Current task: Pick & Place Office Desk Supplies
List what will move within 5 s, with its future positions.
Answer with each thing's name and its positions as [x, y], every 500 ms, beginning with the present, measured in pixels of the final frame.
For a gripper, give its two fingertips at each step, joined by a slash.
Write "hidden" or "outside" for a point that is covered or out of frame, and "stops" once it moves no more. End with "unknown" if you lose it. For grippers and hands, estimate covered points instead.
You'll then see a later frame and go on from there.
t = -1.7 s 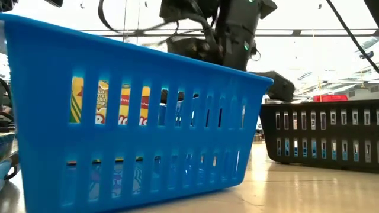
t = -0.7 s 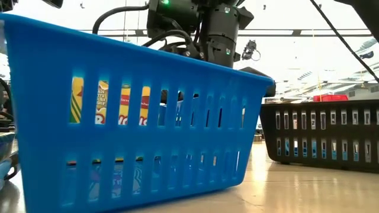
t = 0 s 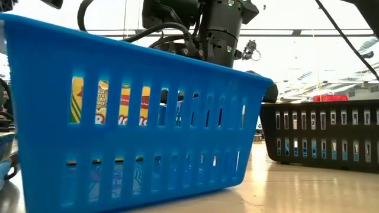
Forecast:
blue elastic band: hidden hidden hidden hidden hidden hidden hidden hidden hidden [286, 71] [293, 105]
right gripper: [206, 154]/[219, 156] [208, 156]/[215, 158] [209, 158]/[214, 158] [210, 134]/[226, 136] [210, 136]/[231, 139] [208, 151]/[230, 154] [211, 154]/[221, 155] [212, 142]/[216, 143] [216, 98]/[220, 98] [265, 66]/[271, 66] [297, 93]/[304, 93]

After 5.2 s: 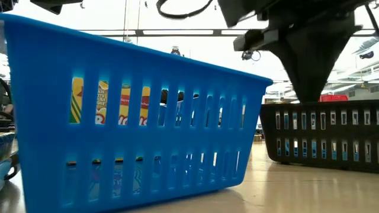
left gripper: outside outside outside outside [50, 95]/[74, 95] [41, 121]/[67, 121] [39, 131]/[63, 131] [39, 136]/[59, 136] [43, 116]/[59, 116] [44, 117]/[59, 117] [44, 123]/[59, 123]
right gripper: [305, 115]/[312, 115] [284, 123]/[308, 124] [247, 79]/[264, 74] [222, 46]/[232, 36] outside outside outside outside outside outside outside

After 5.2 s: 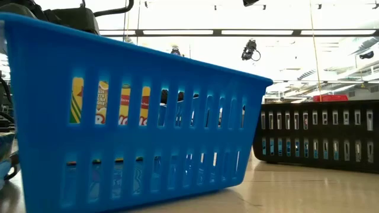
blue elastic band: hidden hidden hidden hidden hidden hidden hidden [185, 38] [197, 43] [203, 40] [225, 41]
left gripper: [44, 124]/[59, 124] [39, 136]/[53, 136] [41, 139]/[50, 139] [44, 127]/[53, 127] [44, 133]/[48, 133] [55, 106]/[59, 106] [101, 74]/[102, 75] [170, 39]/[169, 43] [196, 36]/[194, 40] [204, 33]/[202, 38] [209, 31]/[207, 37]
right gripper: outside outside outside outside outside outside outside [217, 24]/[227, 11] [213, 33]/[221, 21] [213, 36]/[218, 26] [221, 44]/[225, 39]

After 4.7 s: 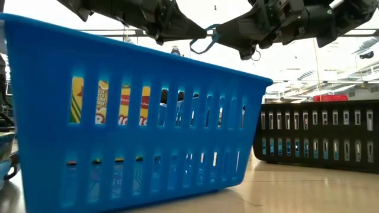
blue elastic band: [205, 39] [238, 43] [277, 67] hidden hidden hidden hidden hidden hidden hidden hidden
left gripper: [207, 31]/[205, 37] [210, 30]/[208, 37] [205, 33]/[207, 40] [179, 35]/[181, 42] [152, 37]/[156, 44] [101, 65]/[111, 69] [47, 101]/[65, 101] outside outside outside outside
right gripper: [213, 37]/[217, 28] [227, 49]/[230, 46] [273, 61]/[281, 56] [278, 57]/[288, 60] [282, 53]/[295, 64] [269, 41]/[276, 47] [248, 28]/[246, 23] [246, 34]/[243, 29] [245, 37]/[243, 32] stops

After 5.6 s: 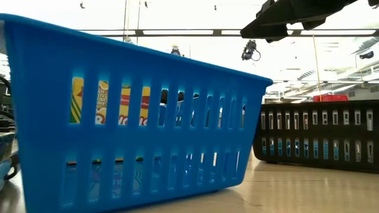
blue elastic band: hidden hidden hidden [159, 8] [202, 5] hidden hidden hidden [287, 68] [305, 89] [300, 94]
left gripper: outside outside outside outside outside outside outside outside [131, 18]/[128, 23] [126, 37]/[123, 42] [108, 57]/[112, 58]
right gripper: [243, 37]/[240, 32] [235, 27]/[232, 21] [220, 14]/[220, 11] [200, 1]/[204, 0] [208, 1]/[211, 0] [206, 2]/[209, 2] [217, 15]/[221, 15] [248, 45]/[253, 45] [285, 74]/[290, 75] [304, 93]/[318, 89] [303, 100]/[337, 85]

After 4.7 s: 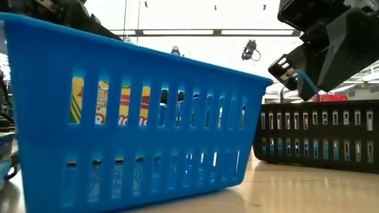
left gripper: [124, 43]/[121, 47] [97, 66]/[106, 65] [61, 99]/[80, 96] [34, 130]/[55, 130] [26, 142]/[42, 142] [27, 145]/[31, 145] [39, 130]/[43, 130] [68, 80]/[72, 80] [127, 30]/[127, 31] [170, 1]/[167, 5] [182, 3]/[179, 8]
right gripper: [304, 99]/[324, 91] [302, 100]/[346, 81] [307, 100]/[356, 85] [301, 81]/[344, 71] [298, 78]/[337, 69] [297, 78]/[336, 70] [296, 77]/[335, 68] [250, 32]/[256, 29] [215, 25]/[217, 19] [193, 20]/[192, 13] [191, 21]/[189, 14]

